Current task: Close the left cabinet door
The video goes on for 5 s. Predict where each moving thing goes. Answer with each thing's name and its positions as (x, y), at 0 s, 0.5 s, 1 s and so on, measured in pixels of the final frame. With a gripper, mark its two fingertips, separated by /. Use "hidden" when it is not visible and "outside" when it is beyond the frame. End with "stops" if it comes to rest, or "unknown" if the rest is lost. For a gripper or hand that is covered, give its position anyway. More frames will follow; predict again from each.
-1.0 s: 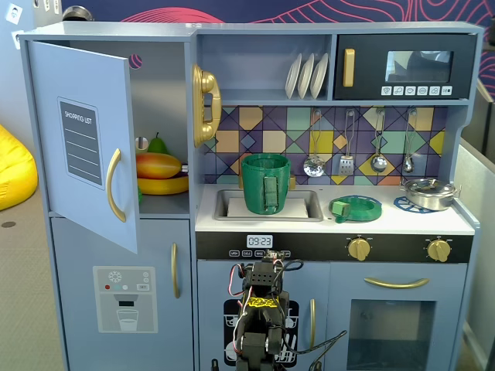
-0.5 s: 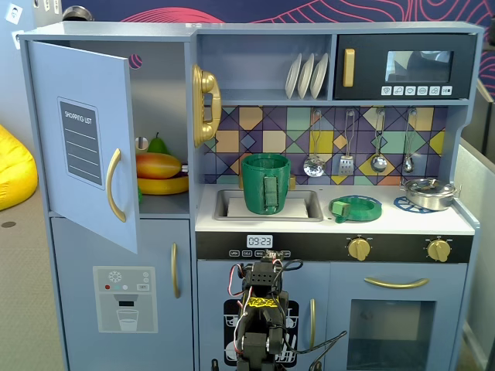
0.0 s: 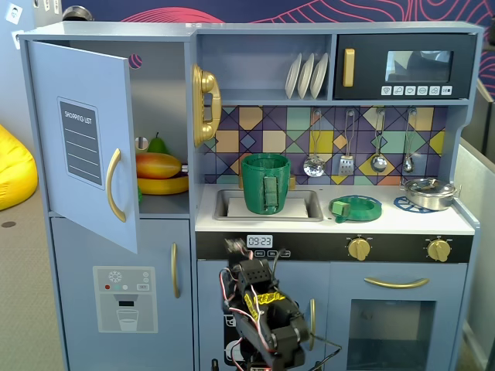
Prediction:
blue cabinet door with shopping list: (85, 142) (85, 142) (85, 142) (88, 141) (92, 140) (96, 138) (108, 131) (112, 128) stops
gripper: (235, 313)/(235, 313) (164, 248)/(164, 249) (139, 248)/(139, 248) (111, 242)/(111, 242) (64, 221)/(64, 221) (72, 200)/(72, 200) (115, 181)/(115, 181) (139, 168)/(139, 168) (156, 195)/(156, 195) (226, 265)/(226, 266) (262, 327)/(262, 327)

